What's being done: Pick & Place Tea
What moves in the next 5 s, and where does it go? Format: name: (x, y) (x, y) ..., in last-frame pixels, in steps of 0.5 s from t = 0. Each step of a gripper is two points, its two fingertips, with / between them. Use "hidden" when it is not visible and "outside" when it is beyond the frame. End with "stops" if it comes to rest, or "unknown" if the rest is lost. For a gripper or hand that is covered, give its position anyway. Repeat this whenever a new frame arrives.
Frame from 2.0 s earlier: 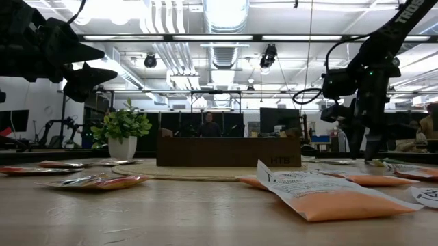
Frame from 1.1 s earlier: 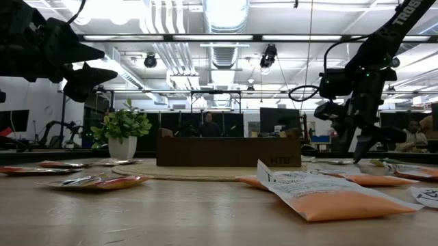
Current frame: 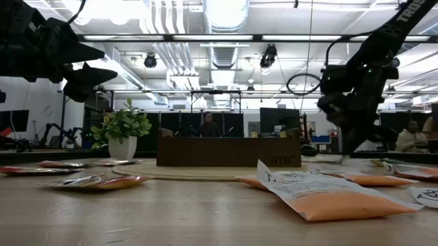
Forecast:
yellow-green tea packet: (324, 159) (309, 126) (289, 105) (278, 94) (270, 109) (267, 119) (266, 124) (269, 133) (271, 139) stops
robot's right gripper: (344, 154)/(344, 154) (319, 110)/(319, 110) (292, 79)/(292, 79) (277, 74)/(277, 74) (270, 89)/(270, 89) (272, 103)/(272, 103) (268, 102)/(268, 102) (273, 111)/(273, 111) (281, 122)/(282, 123) (277, 114)/(278, 120) (280, 129)/(279, 133)

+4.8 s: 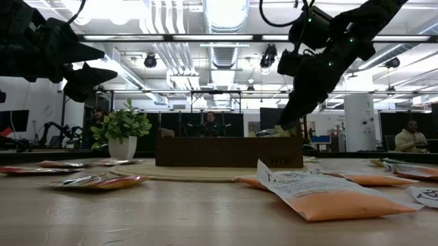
yellow-green tea packet: (272, 141) (274, 142) (278, 141) (280, 139) (280, 139) (280, 139) (281, 141) (281, 141) (285, 137) stops
wooden tea box: (229, 151) (238, 151) (249, 150) (254, 150) stops
round woven placemat: (215, 171) (224, 171) (237, 170) (243, 169) stops
robot's right gripper: (279, 121)/(278, 126) (283, 138)/(284, 139) (286, 129)/(285, 125) (277, 119)/(272, 116) (285, 120)/(281, 118) (289, 123)/(286, 125) (283, 131)/(282, 132) (281, 130)/(281, 130) (285, 120)/(285, 120) (289, 120)/(289, 120) (289, 123)/(289, 123)

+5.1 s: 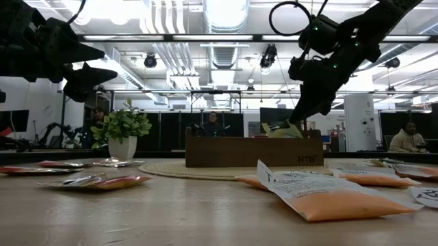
yellow-green tea packet: (283, 137) (283, 143) stops
yellow-green tea packet: (382, 163) (382, 163) (382, 163) (382, 163) (382, 163) (385, 163) (389, 163) (379, 158) (322, 104) (303, 115) (290, 128)
robot's right gripper: (289, 122)/(289, 122) (303, 125)/(304, 130) (338, 120)/(339, 125) (361, 139)/(369, 143) (369, 153)/(382, 156) (376, 169)/(388, 170) (377, 170)/(385, 170) (364, 161)/(364, 161) (312, 103)/(312, 103) (281, 108)/(281, 108) (275, 123)/(275, 123)

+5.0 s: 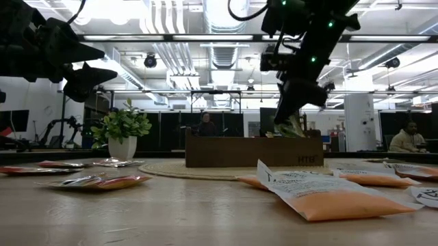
yellow-green tea packet: (290, 128) (287, 137) (287, 138) (287, 139) hidden hidden (288, 141) stops
robot's right gripper: (275, 123)/(275, 123) (276, 137)/(276, 137) (279, 139)/(277, 134) (280, 119)/(276, 113) (289, 138)/(283, 131) (288, 149)/(282, 140) (278, 120)/(275, 113) (284, 104)/(282, 111) (285, 121)/(283, 125) (286, 133)/(282, 136) (289, 134)/(284, 139)

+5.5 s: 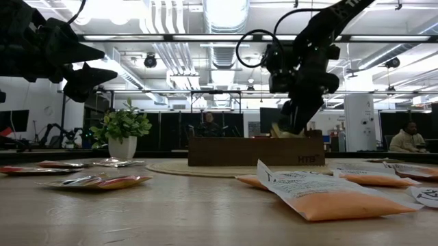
yellow-green tea packet: (289, 140) (286, 135) (285, 135) (284, 132) (287, 137) (285, 141) stops
robot's right gripper: (294, 133)/(292, 135) (290, 130)/(290, 130) (289, 131)/(289, 131) (289, 128)/(289, 128) (296, 132)/(293, 132) (288, 130)/(284, 130) (291, 134)/(287, 131) (288, 113)/(291, 114) (299, 115)/(308, 121) (299, 133)/(313, 140) (303, 151)/(316, 157)

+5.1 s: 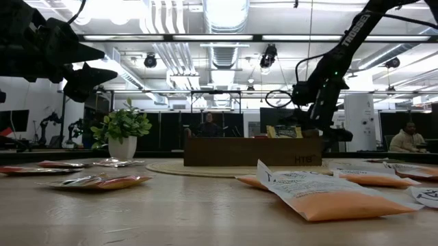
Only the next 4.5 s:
yellow-green tea packet: hidden hidden (317, 159) (306, 149) (294, 123) (289, 95) (289, 99) (287, 122) (287, 134) (285, 139)
robot's right gripper: (301, 153)/(315, 158) (301, 157)/(312, 161) (305, 162)/(307, 163) (307, 147)/(307, 147) (302, 110)/(302, 110) (297, 83)/(297, 83) (297, 89)/(297, 89) (295, 104)/(295, 104) (295, 122)/(295, 122) (296, 126)/(296, 126)

